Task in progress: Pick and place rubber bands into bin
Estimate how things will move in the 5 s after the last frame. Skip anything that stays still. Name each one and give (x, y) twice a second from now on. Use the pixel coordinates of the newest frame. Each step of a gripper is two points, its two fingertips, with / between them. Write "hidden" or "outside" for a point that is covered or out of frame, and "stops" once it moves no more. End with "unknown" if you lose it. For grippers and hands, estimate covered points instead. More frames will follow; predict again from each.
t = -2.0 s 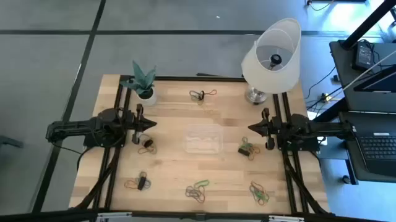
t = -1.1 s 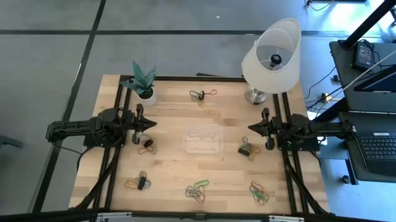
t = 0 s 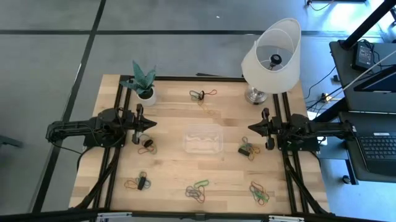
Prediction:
robot's right gripper: (249, 128)/(249, 127) (249, 127)/(249, 127) (245, 117)/(245, 117) (210, 112)/(210, 112) (187, 96)/(187, 95) (198, 95)/(200, 94) (198, 99)/(202, 95) (200, 98)/(200, 98) (198, 96)/(198, 96) (199, 114)/(199, 114) (198, 138)/(198, 138)

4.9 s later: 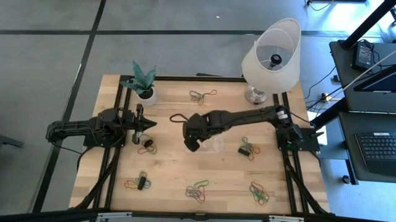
robot's left gripper: (157, 124)/(157, 124) (157, 124)/(157, 124) (157, 124)/(157, 124) (157, 124)/(157, 124) (157, 124)/(157, 124) (157, 124)/(157, 124) (171, 126)/(171, 126) (189, 127)/(189, 127) (189, 134)/(189, 134) (162, 146)/(162, 146) (150, 161)/(150, 162)
robot's right gripper: (200, 135)/(200, 135) (199, 146)/(199, 146) (199, 147)/(202, 145) (201, 147)/(206, 144) (210, 136)/(210, 135) (224, 137)/(224, 137) (247, 132)/(247, 132) (250, 131)/(250, 131) stops

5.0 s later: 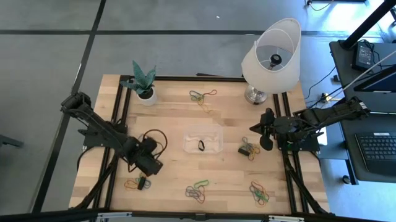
robot's left gripper: (150, 161)/(150, 162) (137, 173)/(140, 177) (128, 177)/(129, 182) (128, 178)/(129, 182) (129, 179)/(129, 180) (129, 179)/(129, 179) (130, 179)/(130, 180) (131, 177)/(131, 177) (128, 175)/(128, 178) (128, 174)/(129, 176) (126, 175)/(126, 175)

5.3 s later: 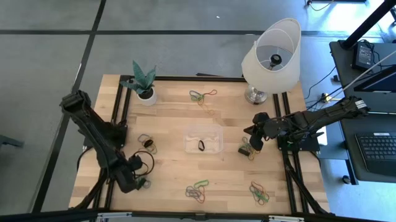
robot's left gripper: (129, 177)/(129, 177) (134, 174)/(134, 174) (140, 166)/(140, 166) (156, 138)/(156, 138) (198, 121)/(198, 121) (209, 131)/(209, 131) (205, 138)/(205, 138) (202, 141)/(203, 143) (203, 130)/(204, 133) (197, 135)/(197, 135) (173, 132)/(173, 132)
robot's right gripper: (244, 132)/(244, 131) (243, 132)/(243, 131) (243, 132)/(243, 131) (243, 132)/(243, 131) (243, 132)/(243, 131) (243, 132)/(243, 131) (243, 132)/(243, 131) (243, 132)/(243, 131) (242, 132)/(242, 131) (239, 133)/(239, 133) (248, 161)/(249, 161)

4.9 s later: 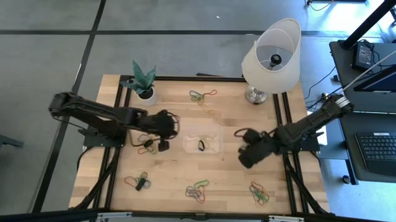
robot's left gripper: (177, 134)/(177, 134) (166, 128)/(166, 128) (167, 126)/(167, 126) (167, 124)/(167, 124) (167, 124)/(167, 124) (167, 124)/(167, 124) (167, 126)/(167, 126) (166, 125)/(166, 125) (166, 127)/(166, 127) stops
robot's right gripper: (246, 153)/(246, 153) (258, 177)/(259, 176) (252, 186)/(256, 183) (251, 194)/(255, 191) (252, 192)/(255, 191) (249, 189)/(249, 189) (254, 181)/(254, 181) (239, 153)/(239, 153) (203, 127)/(203, 127) (197, 131)/(197, 131) (199, 139)/(199, 139)

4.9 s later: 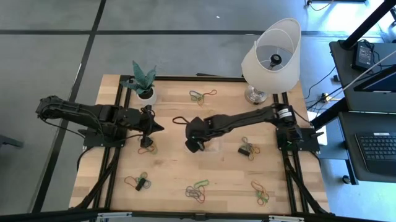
robot's left gripper: (164, 129)/(164, 129) (164, 129)/(164, 129) (164, 129)/(164, 129) (166, 127)/(166, 127) (178, 114)/(178, 114) (191, 91)/(191, 91) (193, 86)/(195, 89) (193, 93)/(194, 96) (192, 98)/(194, 100) (193, 100)/(193, 100) (189, 97)/(189, 97)
robot's right gripper: (198, 138)/(198, 138) (199, 140)/(201, 138) (202, 136)/(205, 133) (219, 130)/(220, 129) (239, 122)/(239, 122) (238, 123)/(238, 123) (238, 120)/(238, 120) (238, 116)/(238, 116) stops

